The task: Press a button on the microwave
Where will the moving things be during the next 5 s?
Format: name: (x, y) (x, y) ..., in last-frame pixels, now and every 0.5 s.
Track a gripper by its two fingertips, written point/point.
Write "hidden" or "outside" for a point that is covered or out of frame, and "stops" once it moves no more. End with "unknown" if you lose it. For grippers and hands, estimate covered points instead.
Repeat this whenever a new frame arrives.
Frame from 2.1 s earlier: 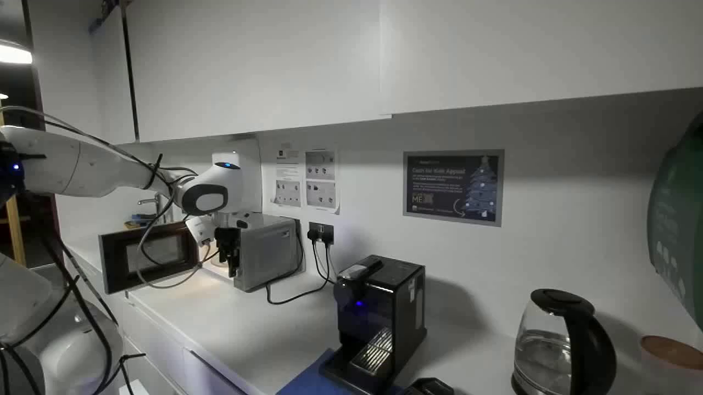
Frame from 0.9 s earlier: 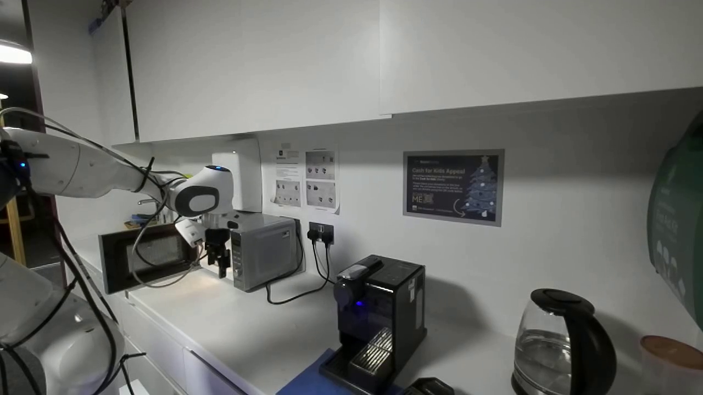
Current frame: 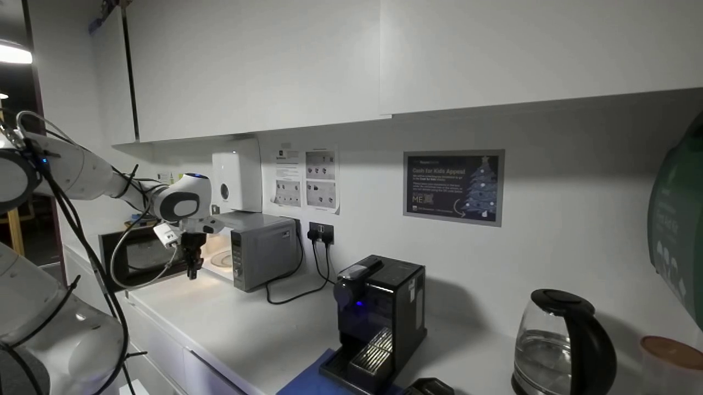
gripper: (194, 279)/(192, 276) (209, 269)/(208, 269) (226, 259)/(225, 259) (228, 252)/(228, 252) (227, 251)/(227, 251) (227, 252)/(227, 252) (227, 254)/(227, 254) (227, 257)/(227, 257) (229, 255)/(229, 254) stops

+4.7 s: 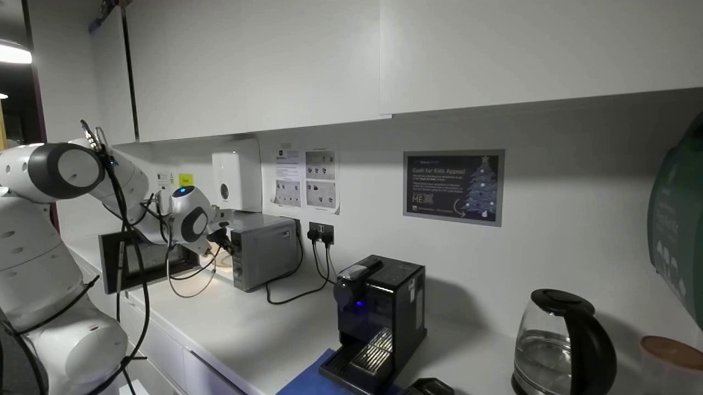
gripper: (233, 254)/(233, 254) (233, 254)/(233, 254) (234, 255)/(234, 255) (234, 257)/(234, 257) (234, 257)/(234, 257) (234, 252)/(234, 252) (233, 244)/(233, 244) (231, 238)/(231, 238) (215, 237)/(215, 237) (200, 239)/(200, 239) (190, 240)/(190, 240)

